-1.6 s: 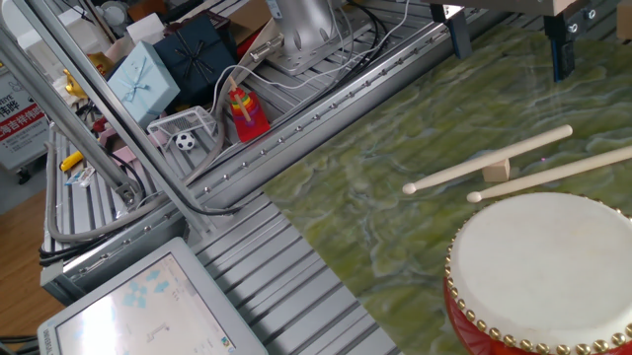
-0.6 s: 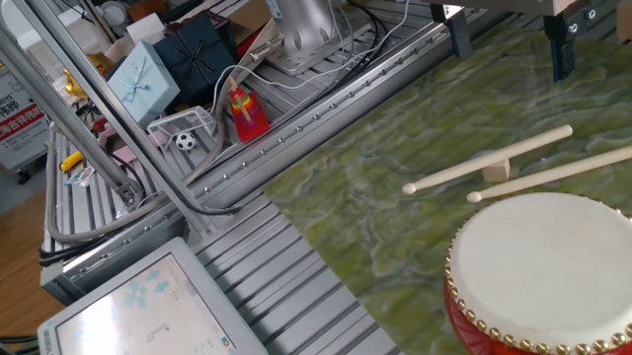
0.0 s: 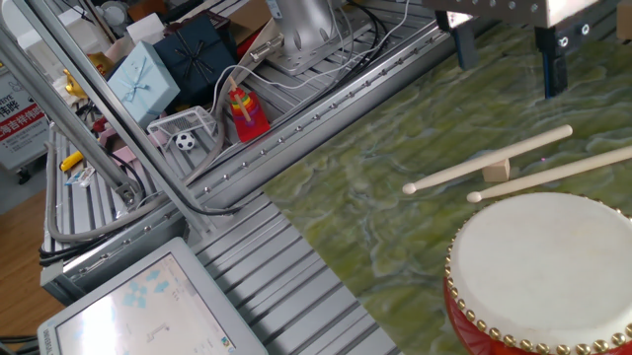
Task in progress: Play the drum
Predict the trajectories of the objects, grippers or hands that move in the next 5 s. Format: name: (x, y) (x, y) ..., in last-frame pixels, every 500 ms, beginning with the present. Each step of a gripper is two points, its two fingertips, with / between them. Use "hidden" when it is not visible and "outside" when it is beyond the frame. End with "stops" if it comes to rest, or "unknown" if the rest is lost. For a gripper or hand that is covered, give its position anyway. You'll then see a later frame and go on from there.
robot gripper: (555, 96)/(468, 68) (529, 91)/(473, 72) (504, 83)/(476, 73) (484, 64)/(473, 60) (476, 56)/(471, 54) (476, 56)/(471, 54) (480, 55)/(474, 54) (489, 56)/(483, 54) (488, 55)/(482, 54) (470, 54)/(465, 52) (451, 54)/(447, 52)

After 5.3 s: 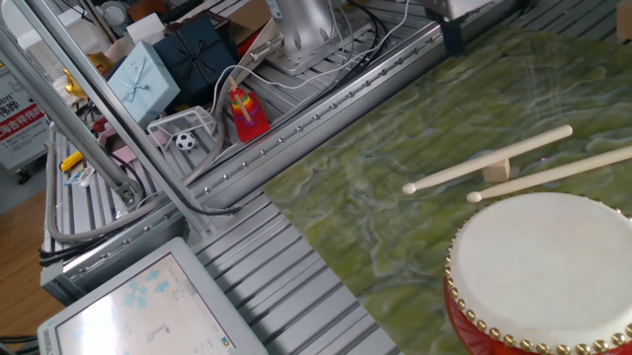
robot gripper: (456, 54)/(451, 52) (476, 58)/(471, 56) (471, 62)/(466, 59) (459, 66)/(454, 63) (460, 71)/(454, 68) (467, 90)/(461, 86) (485, 103)/(479, 98) (504, 103)/(498, 99) (504, 103)/(498, 99) (496, 110)/(490, 106) (491, 107)/(485, 102)

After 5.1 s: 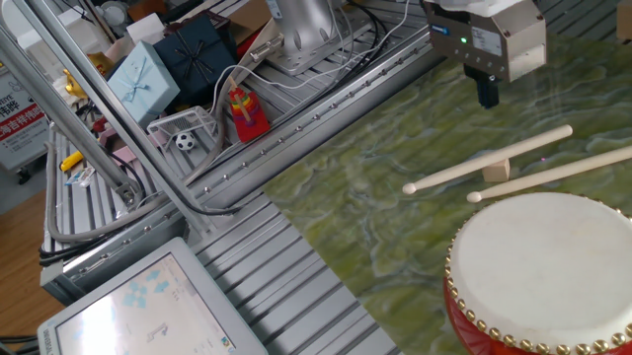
robot gripper: (490, 106)/(484, 102) (464, 119)/(458, 113) (442, 137)/(437, 130) (443, 147)/(439, 139) (454, 147)/(450, 140) (470, 145)/(465, 137) (477, 147)/(473, 140) (485, 148)/(480, 140) (487, 148)/(482, 140) stops

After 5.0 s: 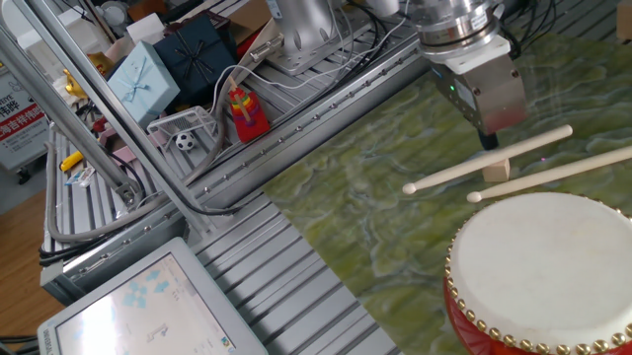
robot gripper: (491, 149)/(485, 142) (496, 155)/(484, 147) (497, 155)/(476, 139) (496, 154)/(472, 134) (488, 160)/(471, 142) (489, 170)/(473, 152) (491, 170)/(476, 154) (491, 165)/(481, 155) stops

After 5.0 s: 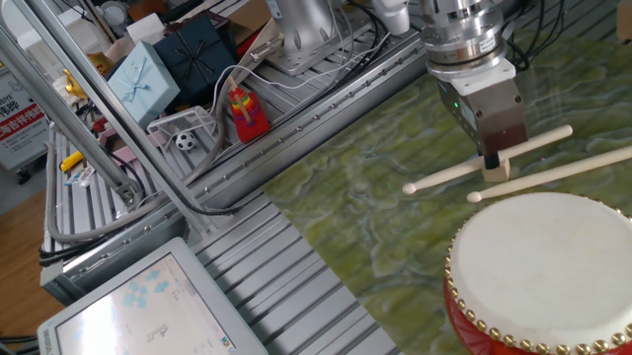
wooden drumstick: (489, 160) (490, 159) (495, 155) (503, 148) (504, 135) (502, 113) (505, 97) (515, 101) (496, 103) (467, 106) (465, 104)
robot gripper: (492, 168)/(483, 157) (493, 166)/(487, 157) (498, 163)/(492, 154) (505, 155)/(499, 146) (507, 141)/(501, 132) (507, 120)/(499, 110) (513, 103)/(502, 94) (526, 106)/(512, 97) (505, 108)/(493, 99) (478, 108)/(464, 101) (476, 106)/(462, 99)

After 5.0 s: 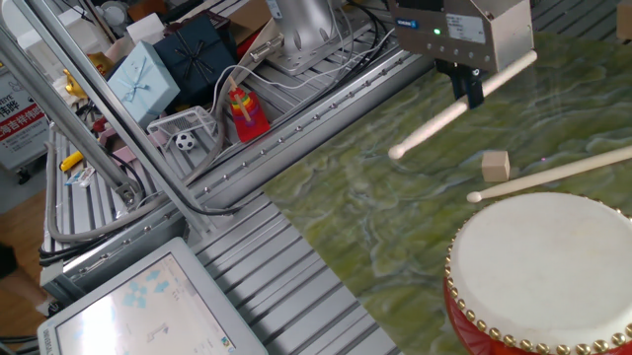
wooden drumstick: (465, 104) (515, 104) (602, 100) (630, 113) (630, 136) (621, 147) (605, 158) (601, 147) (601, 131) (614, 130) (627, 128)
white paper box: (146, 32) (146, 32) (147, 31) (139, 23) (124, 10) hidden hidden hidden hidden hidden hidden
robot gripper: (476, 106)/(462, 99) (526, 108)/(510, 100) (587, 106)/(566, 96) outside (630, 148)/(630, 136) (630, 153)/(621, 138) (623, 163)/(603, 151) (621, 152)/(599, 141) (620, 135)/(597, 125) (626, 135)/(612, 123) (630, 134)/(626, 122)

